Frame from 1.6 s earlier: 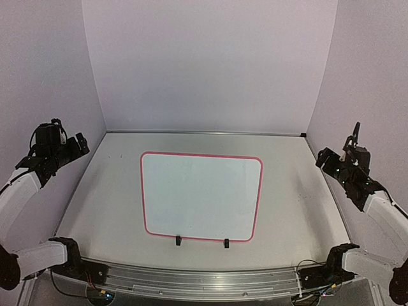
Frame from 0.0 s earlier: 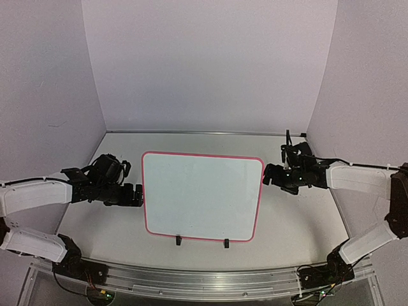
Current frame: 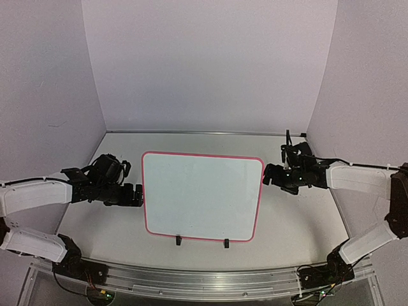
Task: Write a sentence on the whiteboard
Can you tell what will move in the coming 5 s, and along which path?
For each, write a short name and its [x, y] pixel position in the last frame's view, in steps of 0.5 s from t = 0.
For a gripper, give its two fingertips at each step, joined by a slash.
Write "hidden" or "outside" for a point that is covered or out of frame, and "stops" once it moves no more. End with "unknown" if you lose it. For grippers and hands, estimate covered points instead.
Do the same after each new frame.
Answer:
pink-framed whiteboard: [201, 195] [206, 195] [212, 194] [212, 194] [211, 196] [213, 199] stops
white marker pen: hidden hidden hidden hidden hidden hidden hidden hidden [279, 162] [276, 111] [230, 109]
red marker cap: hidden hidden hidden hidden hidden hidden hidden hidden hidden [270, 129] [225, 130]
left gripper: [142, 194]/[142, 198] [138, 185]/[138, 188] [133, 175]/[134, 178] [131, 168]/[132, 171] [131, 166]/[131, 170] [136, 164]/[136, 168] [136, 164]/[137, 167] [136, 159]/[136, 161] [145, 128]/[145, 131] [185, 112]/[185, 115] [207, 114]/[207, 118]
right gripper: [265, 171]/[263, 178] [269, 175]/[268, 182] [272, 180]/[271, 186] [261, 179]/[263, 189] [254, 188]/[261, 196] [256, 195]/[263, 203] [258, 197]/[265, 204] [262, 193]/[265, 195] [281, 150]/[283, 153] [279, 94]/[280, 99] [233, 88]/[234, 93]

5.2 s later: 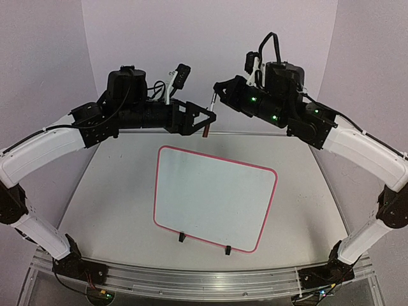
white marker pen: [212, 108] [212, 102] [211, 122] [209, 142] [207, 163] [207, 164] [208, 166] [209, 166] [215, 161] [250, 134] [275, 119]
red marker cap: [207, 130] [206, 122] [199, 140] [192, 158] [185, 176] [185, 177] [185, 179] [187, 179] [187, 178] [175, 171] [136, 126]
left gripper: [215, 115]/[215, 119] [213, 122]/[213, 125] [205, 140]/[204, 144] [197, 159]/[195, 163] [189, 177]/[186, 182] [189, 178]/[186, 184] [189, 179]/[187, 185] [191, 179]/[188, 185] [191, 179]/[188, 185] [178, 172]/[176, 178] [140, 127]/[139, 131]
right gripper: [215, 85]/[216, 91] [216, 80]/[217, 85] [213, 103]/[216, 108] [210, 127]/[215, 130] [207, 150]/[214, 153] [205, 156]/[210, 160] [203, 163]/[207, 167] [203, 166]/[206, 171] [210, 163]/[213, 167] [250, 132]/[252, 137] [274, 117]/[274, 123]

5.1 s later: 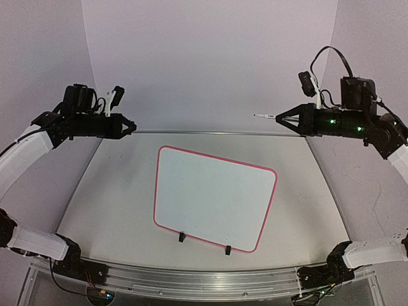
white marker pen: [277, 118] [281, 115] [280, 118] [280, 121] [281, 121] [283, 120] [288, 118] [293, 118] [296, 119] stops
red marker cap: [132, 125] hidden hidden hidden [112, 210] hidden hidden hidden hidden hidden hidden
left gripper: [136, 126]/[135, 129] [120, 184]/[119, 187] [122, 192]/[121, 197] [123, 192]/[122, 196] [131, 195]/[131, 199] [155, 223]/[154, 226] [175, 233]/[174, 238] [186, 233]/[184, 240] [187, 232]/[188, 238] [187, 230]/[191, 235] [186, 224]/[191, 228]
right gripper: [276, 116]/[276, 121] [280, 113]/[279, 118] [279, 117]/[278, 121] [279, 119]/[278, 124] [280, 120]/[279, 124] [281, 118]/[280, 123] [286, 117]/[285, 121] [292, 117]/[291, 121] [295, 117]/[294, 122] [297, 117]/[295, 122] [298, 117]/[296, 122]

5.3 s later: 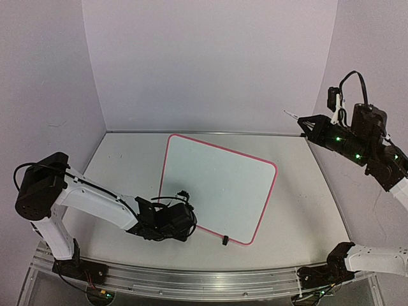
pink-framed whiteboard: [215, 188] [210, 177] [200, 165] [199, 162] [199, 161] [199, 161] [199, 161] [199, 161] [199, 161] [203, 161] [210, 161]
white marker pen: [300, 119] [301, 120] [303, 122] [304, 123] [304, 125] [289, 128] [248, 136] [211, 148] [195, 145] stops
left gripper: [185, 220]/[191, 224] [182, 211]/[188, 214] [179, 201]/[185, 203] [179, 199]/[186, 200] [181, 197]/[186, 199] [177, 184]/[176, 188] [149, 156]/[149, 158] [146, 154]/[146, 157] [150, 159]/[150, 162] [159, 161]/[159, 165] [168, 164]/[168, 167]
right gripper: [299, 117]/[297, 122] [300, 119]/[298, 123] [302, 121]/[300, 125] [304, 122]/[302, 126] [303, 124]/[301, 128] [287, 126]/[286, 131] [247, 135]/[246, 140] [210, 146]/[209, 150] [193, 143]/[192, 147] stops

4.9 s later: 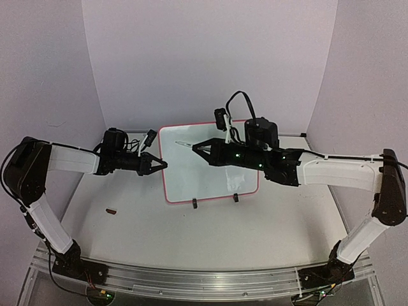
white marker pen: [194, 147] [194, 145] [186, 143] [184, 139] [182, 138] [182, 142] [184, 145] [186, 148] [184, 153] [179, 153] [185, 148]
right gripper: [193, 145]/[192, 149] [193, 143]/[192, 148] [184, 142]/[184, 146] [182, 137]/[181, 141] [180, 137]/[180, 141] [181, 140]/[180, 144] [183, 143]/[182, 148] [185, 147]/[184, 151] [183, 151]/[182, 155] [178, 151]/[177, 155] [184, 146]/[183, 150]

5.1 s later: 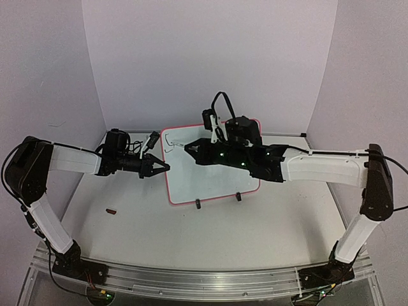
white marker pen: [186, 147] [186, 143] [185, 144] [187, 144] [191, 144] [190, 143] [189, 139] [189, 140] [190, 149] [192, 152] [198, 150]
right gripper: [185, 145]/[184, 149] [185, 141]/[184, 145] [183, 143]/[183, 146] [185, 143]/[184, 147] [189, 142]/[189, 146] [189, 142]/[188, 145] [188, 138]/[187, 142] [188, 139]/[187, 143] [188, 148]/[188, 152] [190, 150]/[190, 154] [197, 149]/[196, 153]

